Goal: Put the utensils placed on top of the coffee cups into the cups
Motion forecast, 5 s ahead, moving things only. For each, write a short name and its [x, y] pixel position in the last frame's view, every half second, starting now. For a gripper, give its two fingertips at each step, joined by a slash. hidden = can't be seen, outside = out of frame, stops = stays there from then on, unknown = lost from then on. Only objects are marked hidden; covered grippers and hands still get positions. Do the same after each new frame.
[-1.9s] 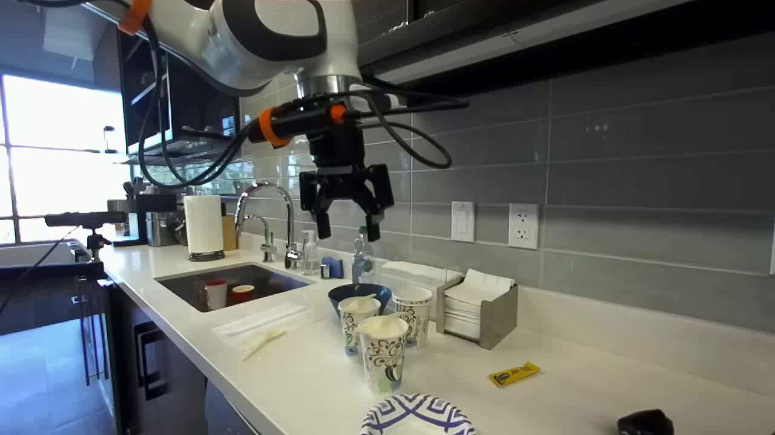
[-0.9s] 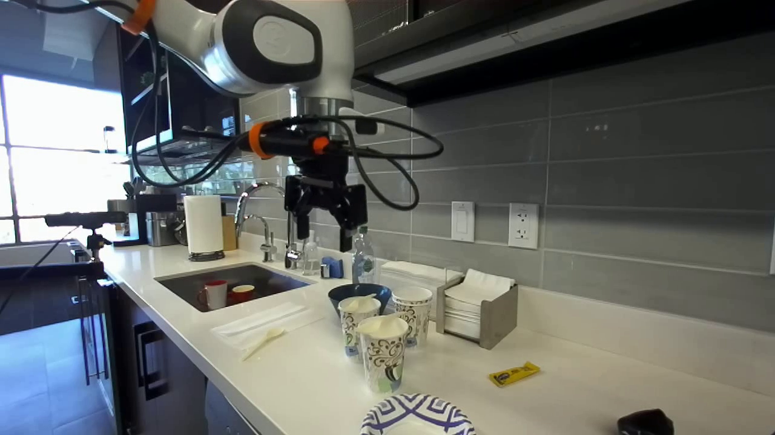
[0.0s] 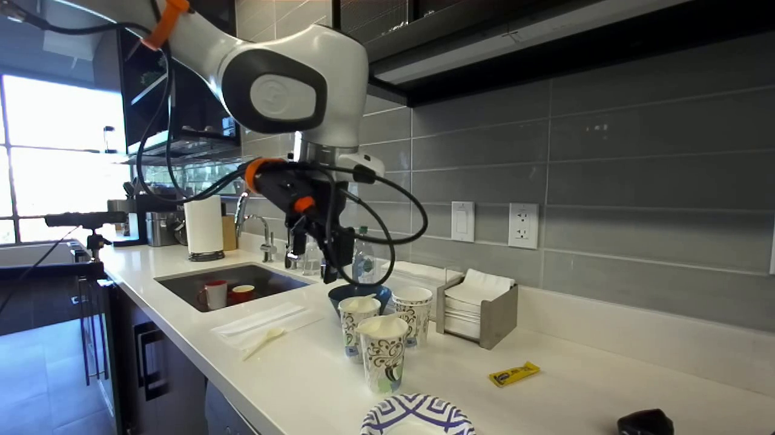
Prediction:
gripper: [329, 282]/[300, 257] [322, 294]/[306, 260] [331, 307]/[319, 271] [332, 309]/[322, 273] [335, 316]/[329, 279] [339, 320]/[336, 283] [342, 323]/[341, 288] [348, 322]/[347, 290] [350, 320]/[350, 294] [350, 317]/[350, 298] [351, 309]/[351, 308]

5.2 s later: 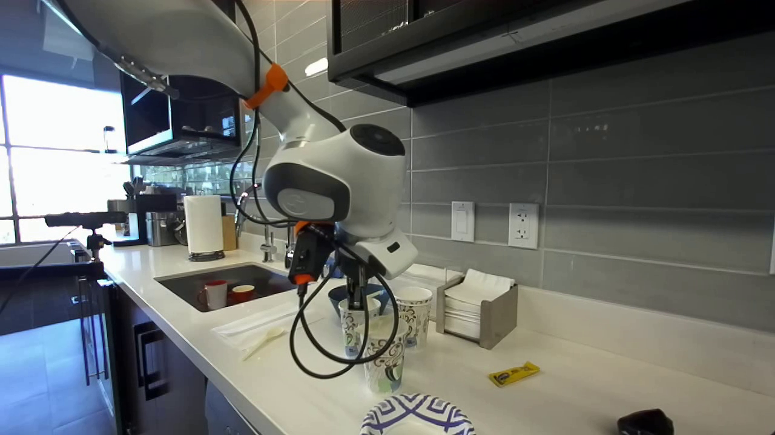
gripper: [352, 309]/[352, 309] [354, 313]/[354, 300] [366, 295]/[352, 272] [362, 279]/[336, 263] [373, 291]/[340, 281] [374, 292]/[341, 282] [378, 293]/[344, 286] [383, 295]/[349, 290] [378, 299]/[358, 297] [374, 297]/[369, 297] [379, 289]/[374, 289]

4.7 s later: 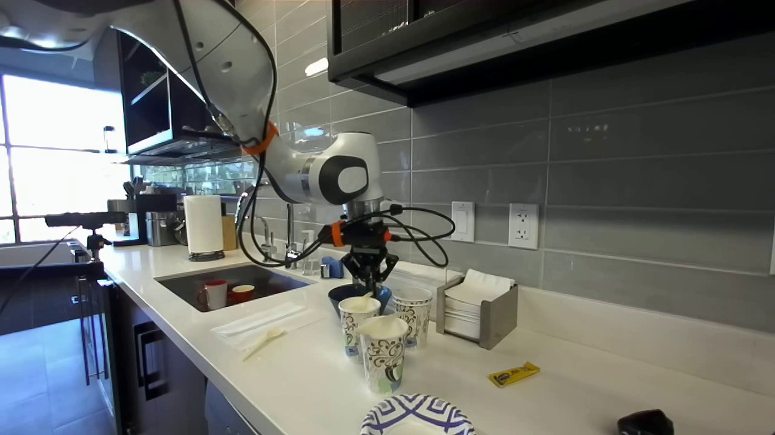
gripper: [375, 295]/[371, 295] [378, 288]/[373, 288] [375, 288]/[371, 287] [372, 288]/[368, 287] [376, 280]/[372, 279] [372, 279]/[368, 278] [378, 280]/[362, 276] [386, 279]/[354, 272] [384, 276]/[350, 269] [379, 278]/[342, 274] [372, 272]/[332, 268]

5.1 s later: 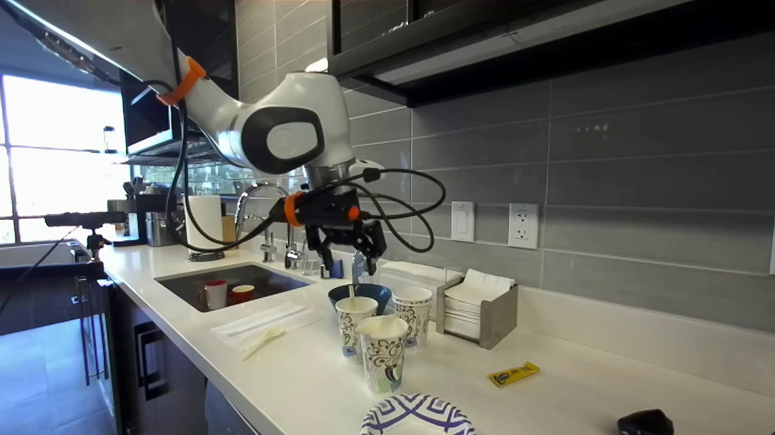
gripper: [371, 273]/[332, 268] [377, 280]/[337, 274] [383, 303]/[342, 294] [386, 314]/[345, 305] [387, 316]/[353, 308] [390, 313]/[355, 306] [390, 315]/[356, 308] [390, 317]/[357, 310] [381, 319]/[369, 317] [381, 319]/[375, 318] [394, 321]/[388, 320]

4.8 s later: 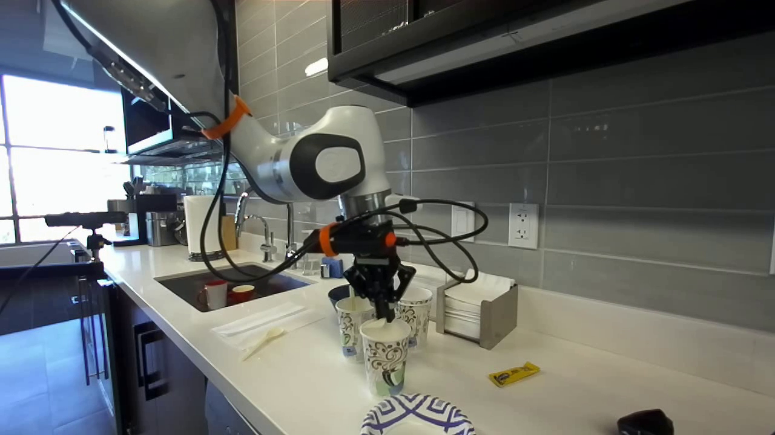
white plastic spoon: [379, 323] [386, 325] [392, 325] [396, 324] [402, 323] [408, 321] [411, 318] [398, 300] [388, 293] [393, 303] hidden
gripper: [389, 320]/[383, 319] [398, 321]/[391, 321] [404, 321]/[397, 321] [409, 318]/[402, 319] [416, 317]/[409, 319] [424, 315]/[417, 317] [425, 311]/[418, 314] [410, 297]/[404, 300] [397, 296]/[390, 299] [402, 310]/[394, 313] [403, 318]/[392, 322]

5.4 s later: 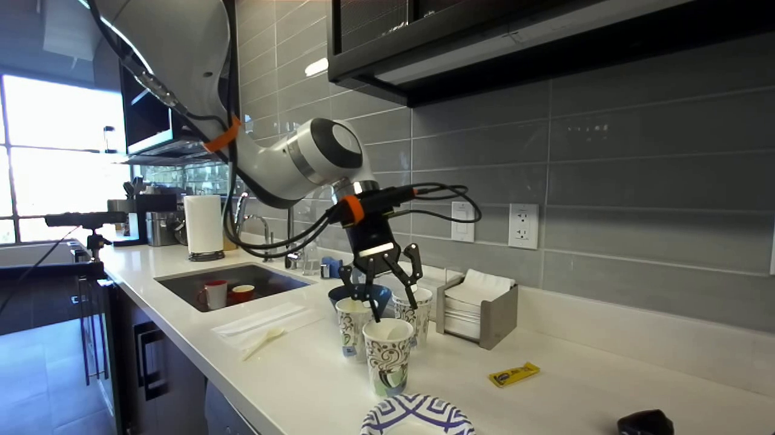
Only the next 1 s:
gripper: [414, 308]/[381, 320] [415, 281]/[364, 295] [395, 248]/[348, 253]

